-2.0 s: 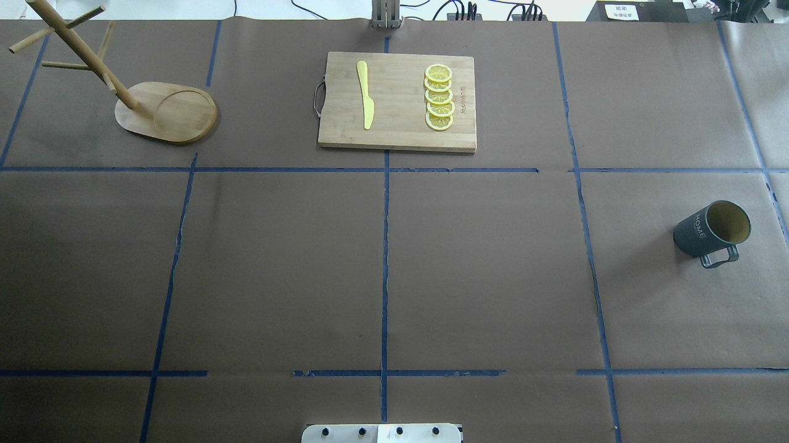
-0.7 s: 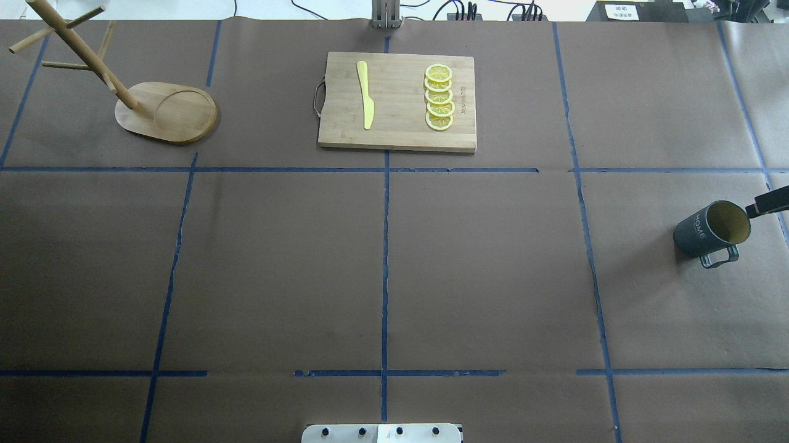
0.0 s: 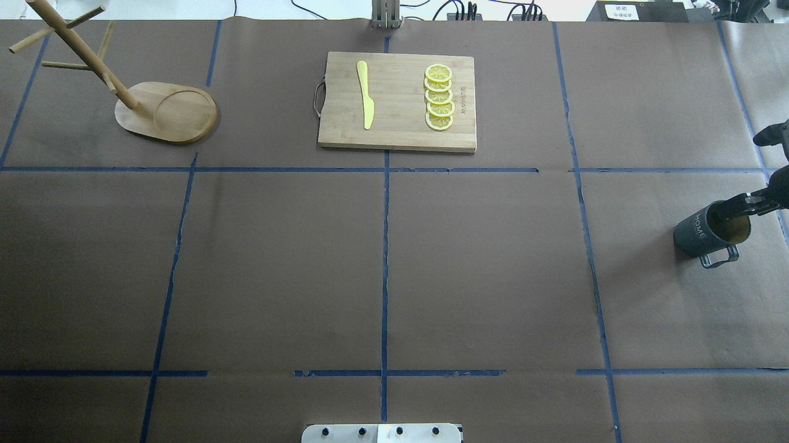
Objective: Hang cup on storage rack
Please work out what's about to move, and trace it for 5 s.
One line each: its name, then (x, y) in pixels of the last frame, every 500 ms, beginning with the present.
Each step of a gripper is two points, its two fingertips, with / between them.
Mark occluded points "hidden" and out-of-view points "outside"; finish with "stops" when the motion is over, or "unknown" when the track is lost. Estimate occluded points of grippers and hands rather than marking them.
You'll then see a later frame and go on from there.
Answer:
dark teal mug: (711, 231) (711, 231) (705, 227) (665, 223) (591, 221) (518, 220) (461, 224) (402, 231) (391, 241) (387, 252) (386, 255)
robot's right gripper: (716, 219)/(756, 211) (719, 225)/(738, 220) (724, 222)/(726, 222) (704, 213)/(706, 213) (625, 215)/(627, 216) (541, 226)/(543, 227) (463, 241)/(465, 242) (419, 244)/(420, 245) (409, 259)/(411, 260) (405, 267)/(406, 269) (402, 266)/(408, 271)

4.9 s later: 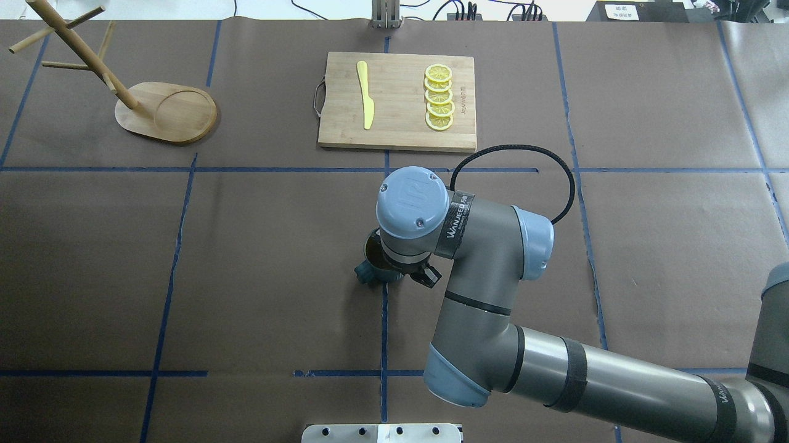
robot's left gripper: outside outside outside outside outside outside outside (0, 134)/(36, 154) (136, 163)/(158, 194) (207, 189)/(228, 225) (271, 229)/(296, 264)
robot's right gripper: (404, 267)/(406, 270) (393, 249)/(420, 270) (467, 205)/(522, 225) (647, 157)/(707, 155) outside outside outside outside outside outside outside

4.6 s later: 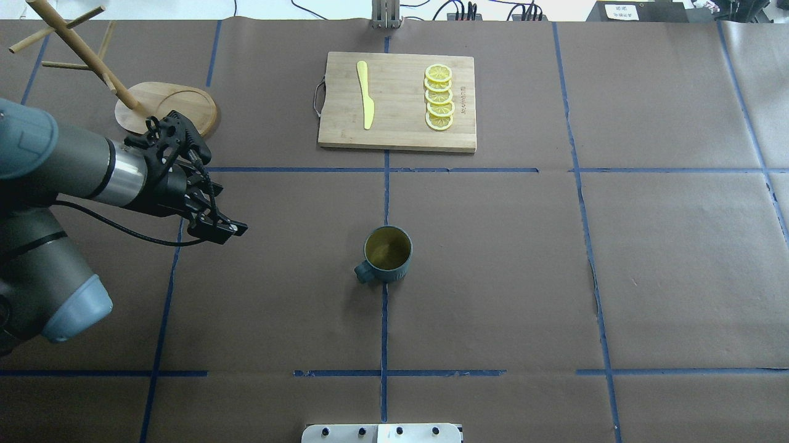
dark teal mug: (386, 255) (386, 255) (386, 255) (386, 255) (386, 255) (386, 255) (386, 255) (387, 253) (388, 252) (382, 233) (362, 181)
robot's left gripper: (223, 196)/(244, 231) (279, 238)/(304, 274) (318, 273)/(346, 311) (338, 280)/(365, 316) (344, 269)/(372, 303) (346, 259)/(374, 292) (350, 260)/(377, 290) (358, 264)/(375, 283) (365, 268)/(372, 276) (373, 257)/(381, 264) (354, 211)/(363, 215)

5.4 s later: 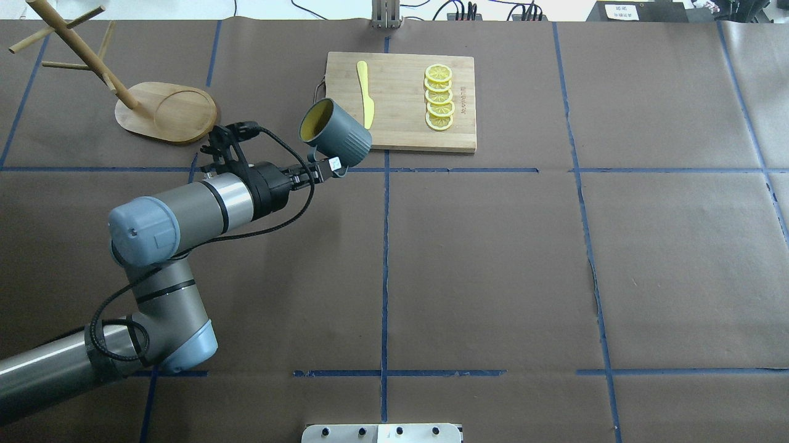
dark teal mug: (335, 134) (284, 68) (232, 17) (188, 2) (163, 7) (140, 14) (125, 21) (114, 28) (108, 31) stops
robot's left gripper: (330, 166)/(338, 165) (290, 101)/(294, 93) (241, 36)/(240, 24) (189, 2)/outside outside (129, 15)/(119, 3) (117, 22)/(107, 10) (107, 30)/(97, 19) (103, 34)/(94, 23) (102, 36)/(92, 25) (104, 42)/(85, 21)

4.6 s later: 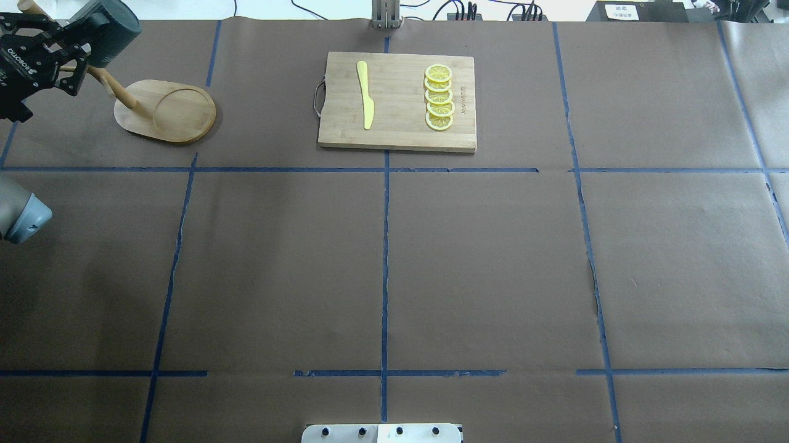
robot's left gripper: (101, 36)/(91, 25) (106, 45)/(82, 18) (111, 56)/(68, 8) (107, 49)/outside (120, 68)/(80, 5) (136, 105)/(135, 57) (102, 96)/(122, 70) (67, 91)/(97, 94) outside/(35, 114) outside outside

